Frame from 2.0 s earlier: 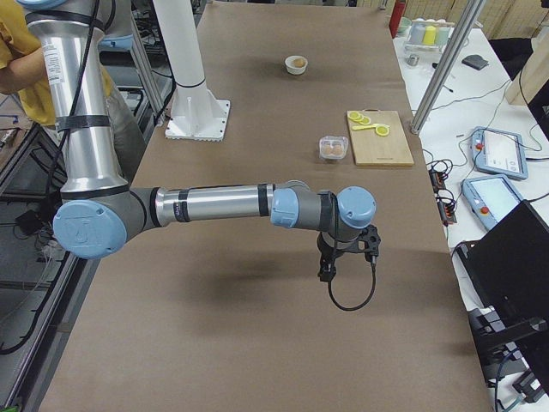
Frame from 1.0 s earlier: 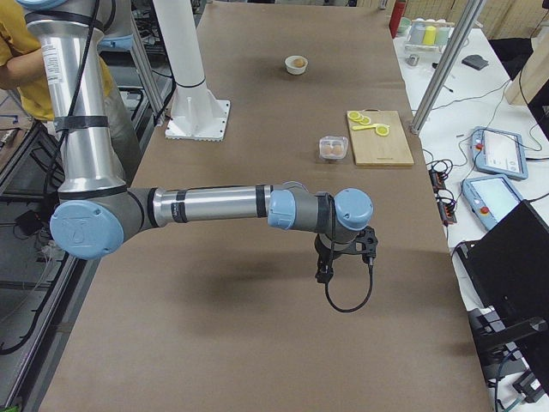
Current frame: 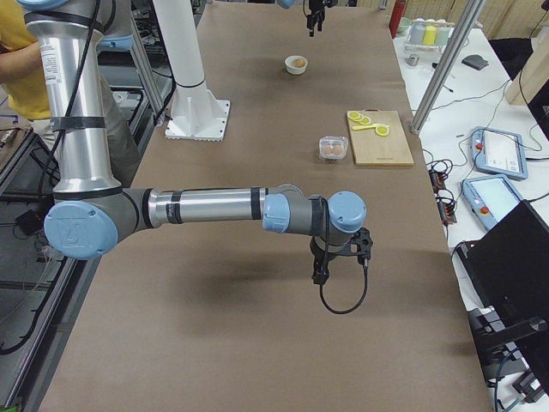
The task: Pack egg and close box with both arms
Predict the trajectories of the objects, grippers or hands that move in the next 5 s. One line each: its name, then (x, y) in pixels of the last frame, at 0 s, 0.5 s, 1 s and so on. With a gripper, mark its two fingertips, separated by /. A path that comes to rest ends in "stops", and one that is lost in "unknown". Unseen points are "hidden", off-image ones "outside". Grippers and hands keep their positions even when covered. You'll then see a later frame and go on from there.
robot's left gripper: (320, 35)/(312, 40) (313, 46)/(306, 51) (308, 54)/(302, 59) (306, 58)/(299, 63) (303, 61)/(297, 66) (302, 62)/(295, 68) (301, 63)/(295, 69) (301, 64)/(295, 70) (301, 65)/(295, 71) stops

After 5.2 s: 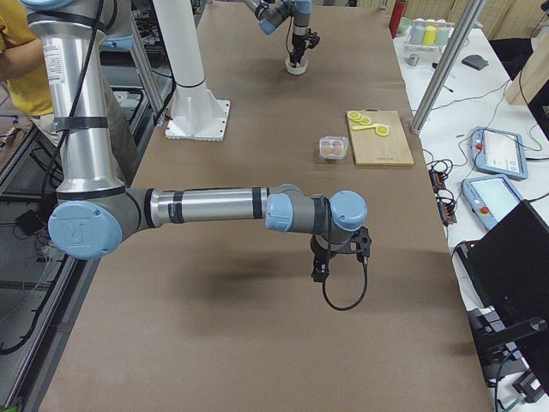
brown egg: (298, 64) (298, 63) (298, 63) (301, 64) (309, 65) (316, 72) (324, 87) (329, 101) (330, 112) (330, 121) (328, 126)
robot's left gripper: (298, 69)/(294, 73) (298, 69)/(294, 72) (298, 67)/(294, 71) (306, 66)/(302, 70) (313, 68)/(310, 72) (322, 76)/(317, 79) (329, 91)/(323, 95) (334, 105)/(328, 108) (339, 114)/(332, 117) (332, 125)/(324, 129) (328, 132)/(320, 136)

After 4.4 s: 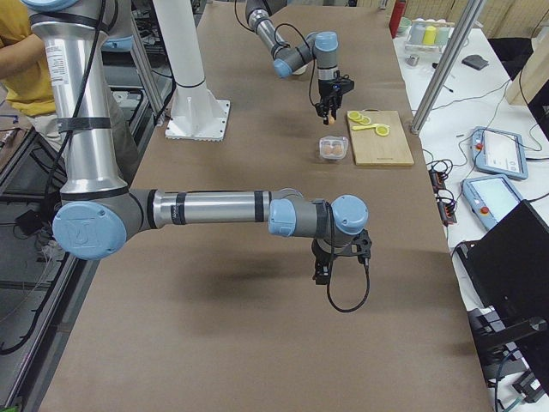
brown egg: (330, 120) (328, 125) (326, 130) (324, 135) (327, 135) (330, 135) (330, 138) (328, 142) stops
robot's left gripper: (334, 122)/(327, 127) (328, 130)/(320, 134) (326, 135)/(318, 140) (329, 137)/(322, 142) (334, 136)/(327, 141) (335, 135)/(327, 141) (336, 135)/(328, 141) (340, 130)/(325, 140) (345, 109)/(331, 120) (345, 77)/(333, 86) (338, 42)/(329, 50)
robot's right gripper: (315, 250)/(317, 279) (319, 244)/(322, 272) (321, 240)/(324, 268) (320, 240)/(323, 269) (319, 241)/(322, 269) (318, 240)/(321, 269) (317, 241)/(320, 269) (316, 241)/(319, 269) (317, 240)/(320, 268) stops

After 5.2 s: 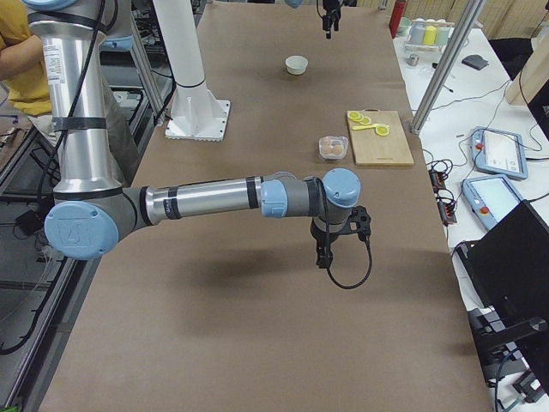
robot's left gripper: (335, 34)/(328, 41) (326, 23)/(321, 29) (322, 10)/(318, 16) (321, 7)/(318, 12) (321, 5)/(317, 11) stops
robot's right gripper: (317, 235)/(320, 264) (315, 233)/(318, 261) (315, 231)/(318, 259) (318, 211)/(322, 237) (323, 175)/(328, 198) (328, 161)/(334, 182) (330, 164)/(337, 184) (332, 164)/(334, 170) (334, 163)/(334, 163) (335, 156)/(335, 156) (338, 151)/(338, 151)

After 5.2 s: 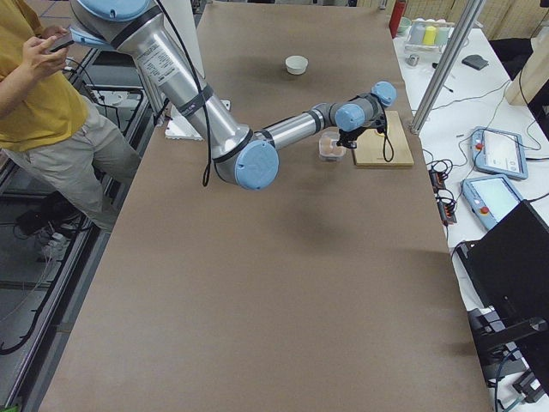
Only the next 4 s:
robot's left gripper: (319, 2)/(315, 8) (319, 2)/(315, 8) (318, 2)/(315, 8) (318, 3)/(314, 9) (318, 3)/(315, 8) (318, 3)/(315, 9) (317, 6)/(315, 12) (324, 1)/(324, 6) outside/(330, 0)
robot's right gripper: (339, 147)/(339, 147) (343, 133)/(343, 133) (358, 145)/(359, 149) (363, 181)/(368, 203) (354, 231)/(360, 259) (338, 272)/(342, 302) (324, 286)/(324, 316) (324, 275)/(324, 306) (324, 270)/(323, 301)

